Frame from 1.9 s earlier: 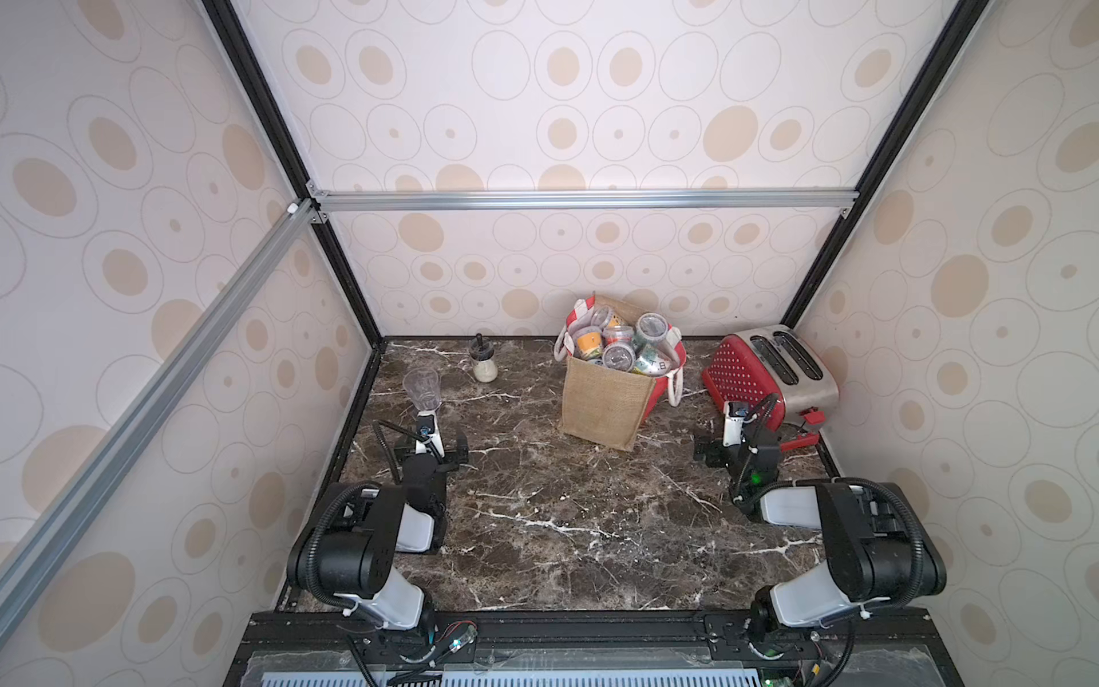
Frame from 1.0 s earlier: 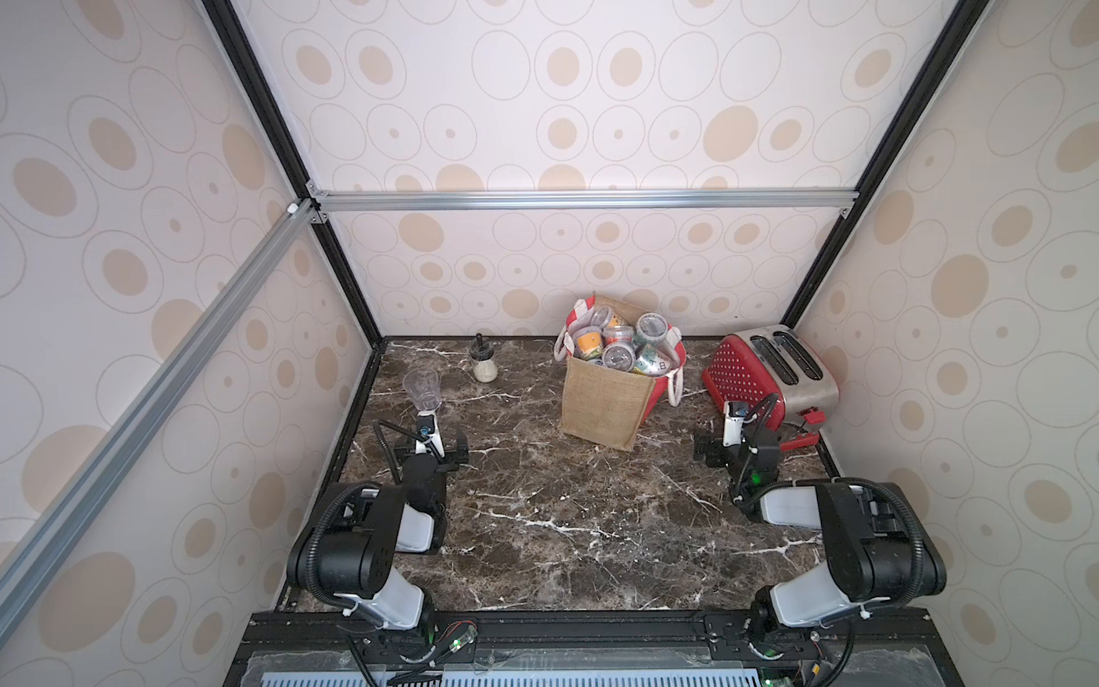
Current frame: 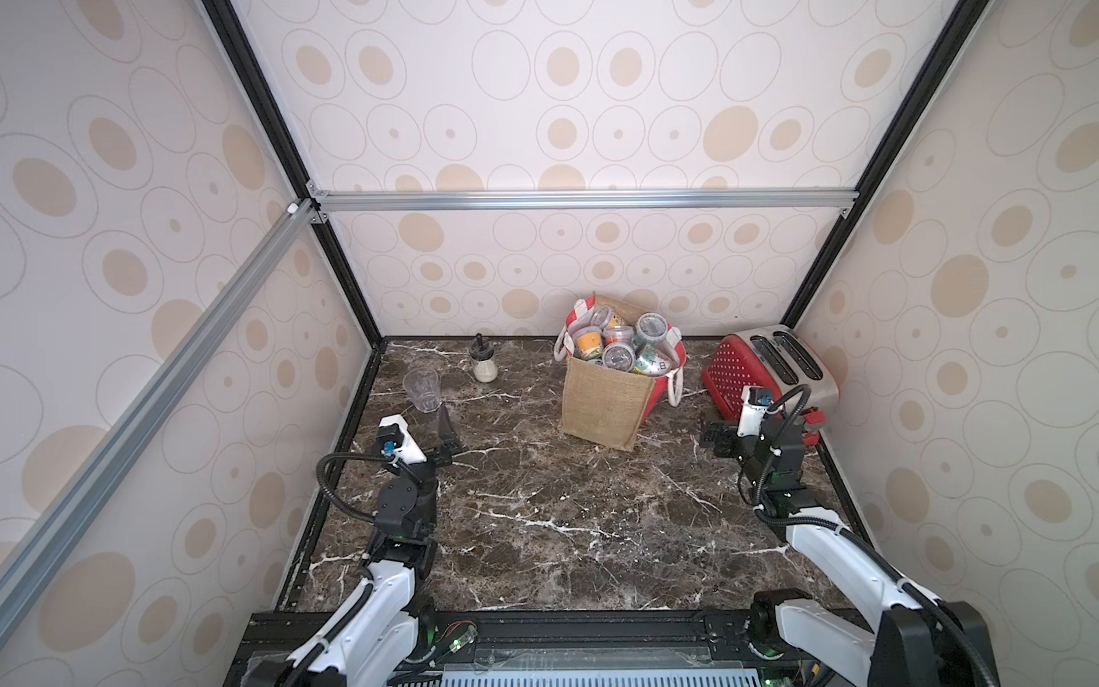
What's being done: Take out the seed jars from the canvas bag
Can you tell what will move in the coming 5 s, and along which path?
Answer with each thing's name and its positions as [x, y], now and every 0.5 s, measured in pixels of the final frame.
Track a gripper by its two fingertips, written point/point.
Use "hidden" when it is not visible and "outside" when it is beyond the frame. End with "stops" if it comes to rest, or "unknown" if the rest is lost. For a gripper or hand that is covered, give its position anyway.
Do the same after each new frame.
canvas bag with red trim: [615, 373] [615, 373] [615, 373] [615, 373] [615, 373] [622, 376] [645, 390] [658, 399] stops
seed jar with purple label: [618, 357] [618, 357] [618, 357] [618, 357] [619, 357] [626, 360] [650, 377] [667, 387] stops
seed jar with clear lid: [651, 330] [651, 330] [650, 330] [650, 330] [649, 331] [651, 335] [675, 350] [691, 359] [692, 359] hidden hidden
seed jar with red label: [616, 333] [616, 333] [616, 333] [616, 333] [616, 334] [620, 338] [641, 353] [653, 364] stops
seed jar with orange label: [587, 343] [587, 343] [587, 343] [587, 343] [588, 343] [594, 344] [615, 360] [626, 369] stops
robot's left gripper: [395, 418]/[445, 408] [423, 394]/[461, 381] [492, 409]/[525, 396] [528, 420]/[565, 414] [532, 416]/[570, 412] [538, 410]/[576, 406] [544, 405]/[584, 402] [562, 395]/[602, 395] [555, 401]/[595, 402] stops
robot's right gripper: [703, 413]/[747, 415] [687, 387]/[722, 399] [665, 382]/[693, 395] [653, 374]/[684, 386] [654, 383]/[672, 387] [666, 389]/[669, 389] [705, 412]/[709, 412] [717, 406]/[744, 412] [683, 382]/[724, 389] [652, 377]/[697, 380] [653, 380]/[693, 381]

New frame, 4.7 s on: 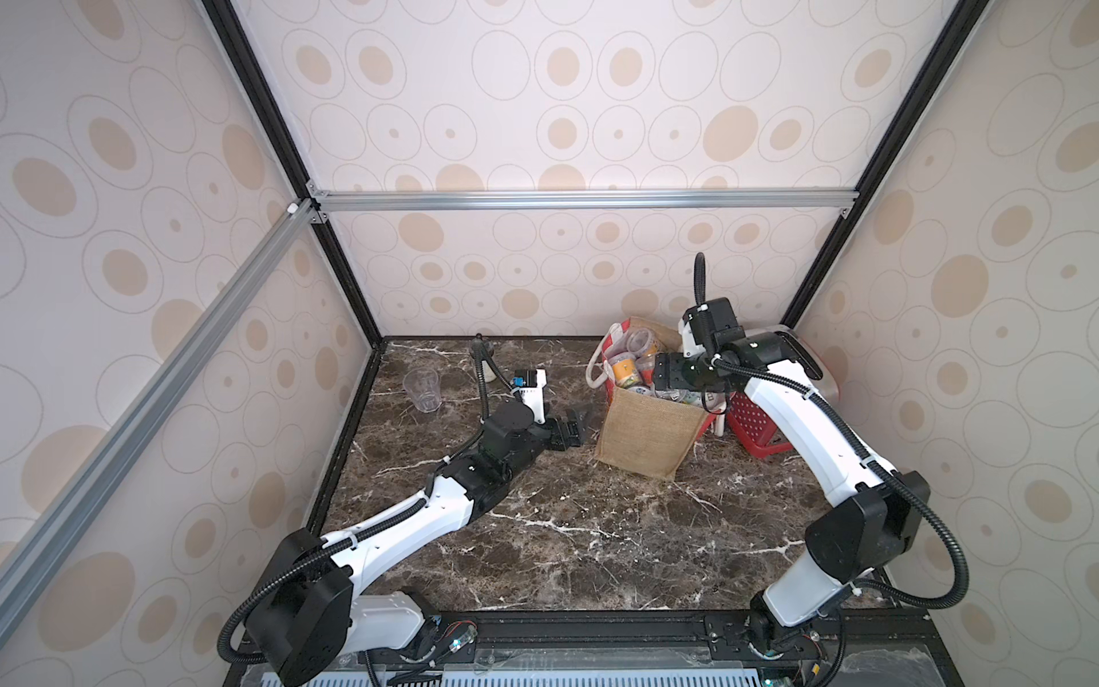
seed jar with purple label: [668, 388] [668, 388] [668, 388] [668, 388] [668, 385] [670, 378] [656, 428] [670, 504] [669, 521] [664, 524] [659, 527]
robot's left gripper: [550, 406]/[591, 407] [549, 406]/[589, 407] [549, 405]/[589, 406] [545, 405]/[585, 407] [543, 406]/[584, 408] [532, 405]/[573, 406] [520, 408]/[562, 407] [515, 414]/[557, 413] [509, 418]/[551, 416] [508, 419]/[551, 417] [534, 390]/[576, 394]
robot's right gripper: [653, 377]/[693, 379] [653, 380]/[694, 380] [649, 376]/[691, 376] [641, 389]/[679, 389] [648, 392]/[678, 392] [656, 379]/[687, 380] [643, 441]/[667, 433] [658, 529]/[687, 520] [653, 538]/[681, 529] [643, 545]/[681, 529] [641, 482]/[685, 466]

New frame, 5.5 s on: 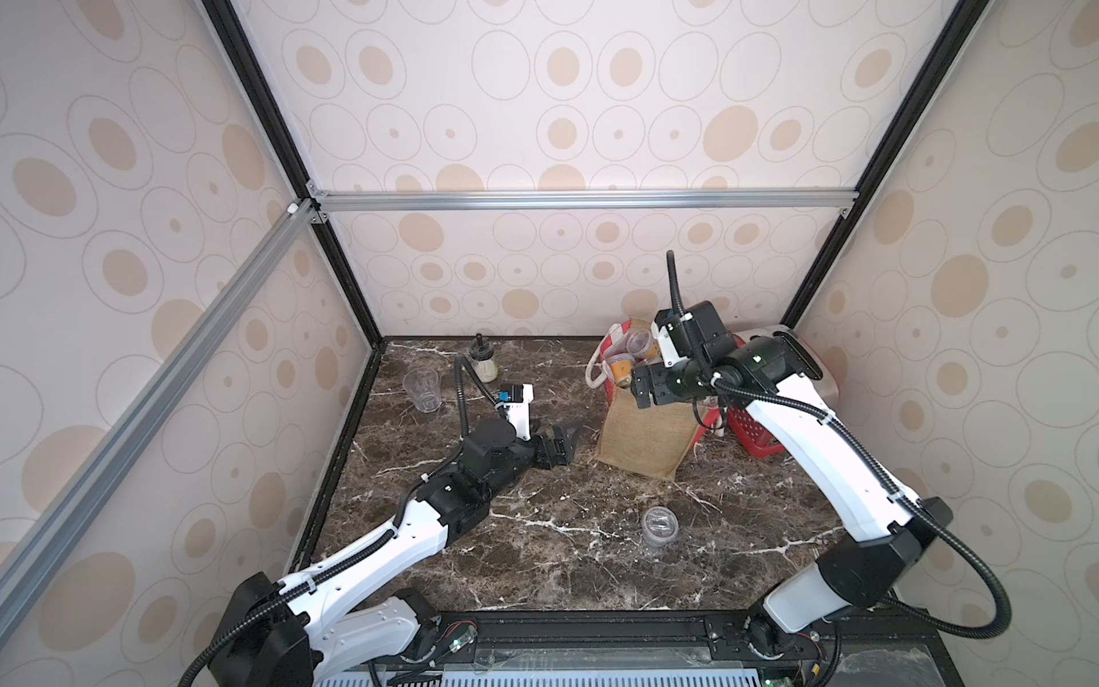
seed jar with clear lid: hidden hidden hidden [688, 357] [687, 354] [679, 371] [639, 448] [630, 475] [620, 501] [615, 517] [616, 518]
robot's left gripper: [541, 422]/[581, 424] [533, 425]/[572, 424] [535, 427]/[573, 425] [533, 428]/[571, 426] [531, 427]/[570, 424] [530, 414]/[570, 412] [515, 416]/[555, 414] [502, 433]/[543, 430] [503, 434]/[545, 431] [505, 434]/[546, 432] [524, 394]/[566, 392]
robot's right gripper: [634, 388]/[682, 378] [661, 356]/[706, 356] [671, 359]/[715, 367] [668, 359]/[704, 367] [672, 355]/[702, 360] [681, 340]/[712, 344] [626, 452]/[654, 442] [604, 503]/[631, 488] [601, 523]/[627, 507] [601, 525]/[636, 503] [616, 460]/[660, 439]

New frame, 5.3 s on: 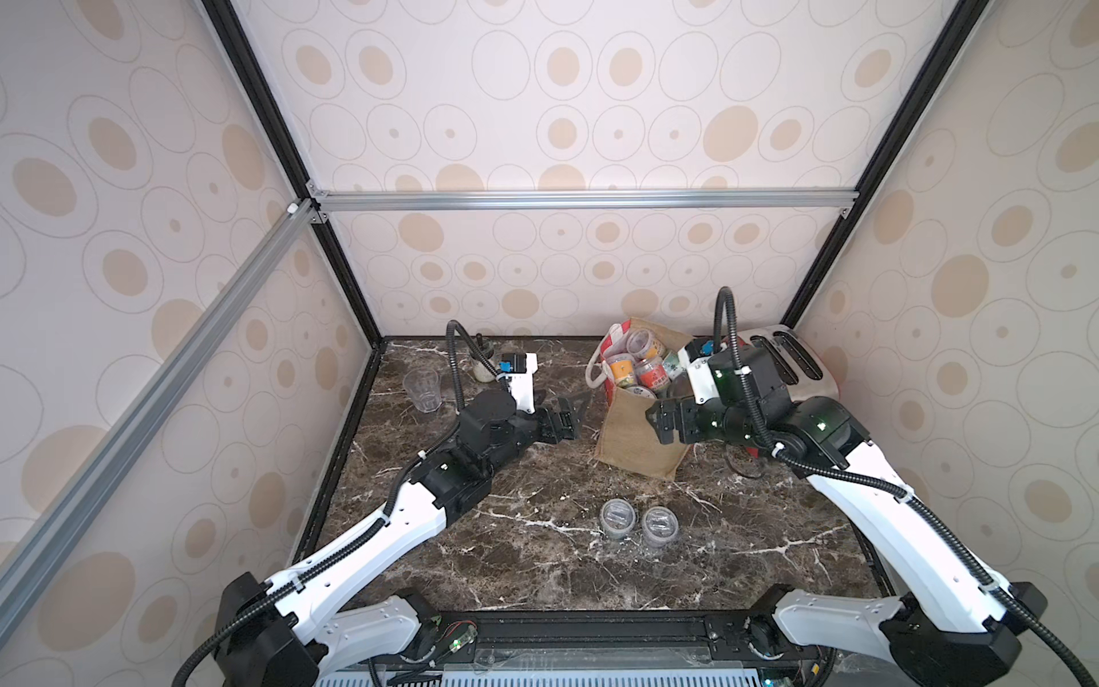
seed jar with red label: [651, 374] [651, 374] [651, 374] [651, 374] [651, 374] [651, 373] [651, 373] [655, 360] [663, 358] [617, 410] [568, 474]
robot's left gripper: [547, 393]/[589, 396] [571, 392]/[612, 397] [568, 411]/[606, 416] [568, 413]/[606, 418] [568, 414]/[607, 418] [572, 410]/[611, 414] [571, 410]/[610, 413] [570, 408]/[609, 412] [563, 404]/[603, 409] [517, 415]/[558, 417] [478, 429]/[521, 424]
robot's right gripper: [649, 414]/[696, 404] [649, 380]/[689, 378] [670, 377]/[711, 377] [666, 378]/[704, 379] [648, 367]/[680, 365] [633, 382]/[664, 374] [634, 378]/[661, 372] [637, 372]/[662, 366] [648, 358]/[674, 355] [611, 407]/[633, 396] [559, 500]/[577, 481]

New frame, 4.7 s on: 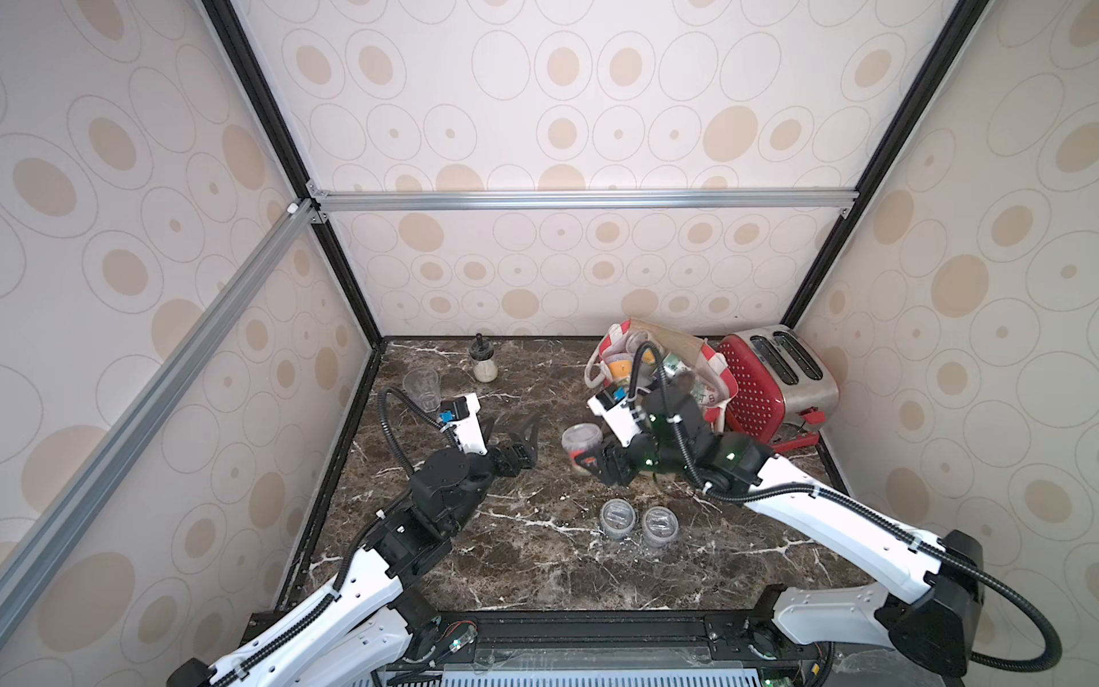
seed jar with red label: [584, 445] [558, 493] [559, 501] [560, 508] [572, 511] [585, 514] [594, 515] stops
robot's left gripper: [495, 419]/[537, 417] [477, 436]/[521, 431] [485, 482]/[523, 469] [499, 478]/[534, 465] [506, 481]/[540, 469] [529, 498]/[563, 489] [559, 517]/[594, 510] [579, 512]/[616, 508] [566, 464]/[608, 465] [553, 444]/[595, 444] [551, 443]/[592, 442]
robot's right gripper: [577, 458]/[596, 441] [552, 508]/[570, 489] [548, 522]/[567, 503] [552, 527]/[574, 507] [556, 521]/[589, 492] [596, 476]/[640, 459] [631, 448]/[677, 443] [638, 412]/[681, 412] [638, 365]/[673, 369] [609, 372]/[637, 373] [610, 379]/[630, 379]

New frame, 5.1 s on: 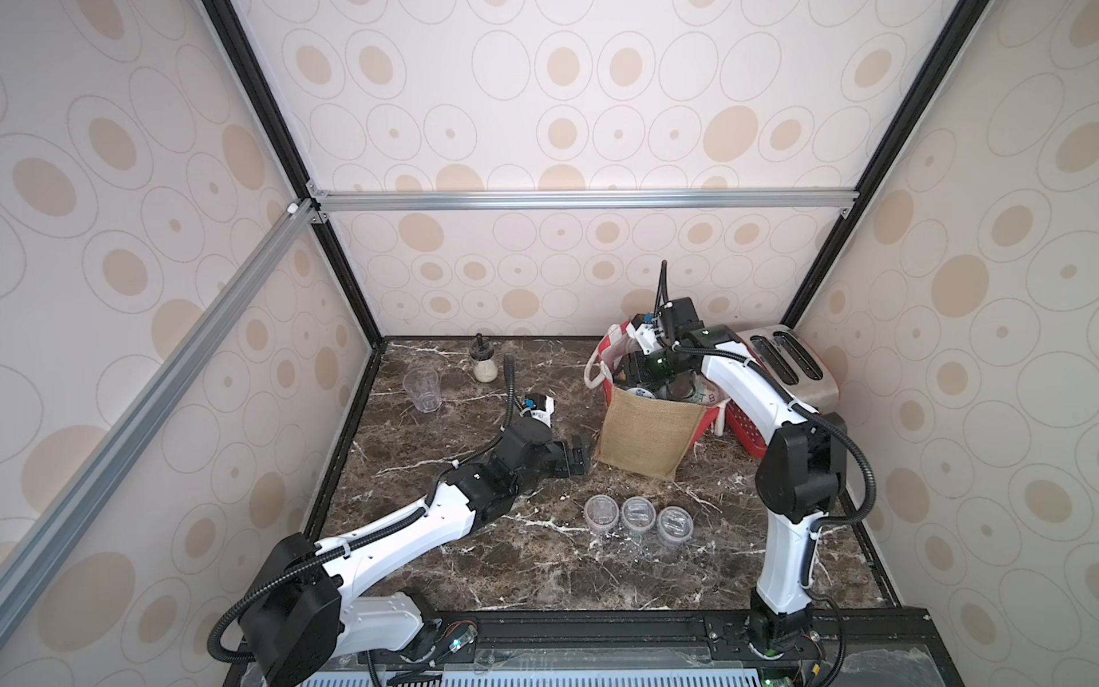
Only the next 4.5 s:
seed jar with orange label: [623, 369] [608, 407] [580, 459] [563, 480] [546, 502] [542, 506] [546, 498] [556, 505] [567, 494] [569, 493]
robot's left gripper: [550, 442]/[591, 441] [530, 438]/[572, 435] [487, 436]/[527, 426] [460, 453]/[499, 438] [461, 458]/[499, 443] [465, 460]/[503, 445] [475, 468]/[511, 454] [482, 473]/[517, 459] stops
robot's right gripper: [612, 379]/[632, 379] [620, 371]/[641, 364] [563, 470]/[580, 450] [523, 521]/[539, 497] [525, 520]/[544, 499] [533, 525]/[556, 501] [539, 521]/[569, 493] [541, 499]/[570, 476] [562, 494]/[590, 476] [563, 502]/[583, 488]

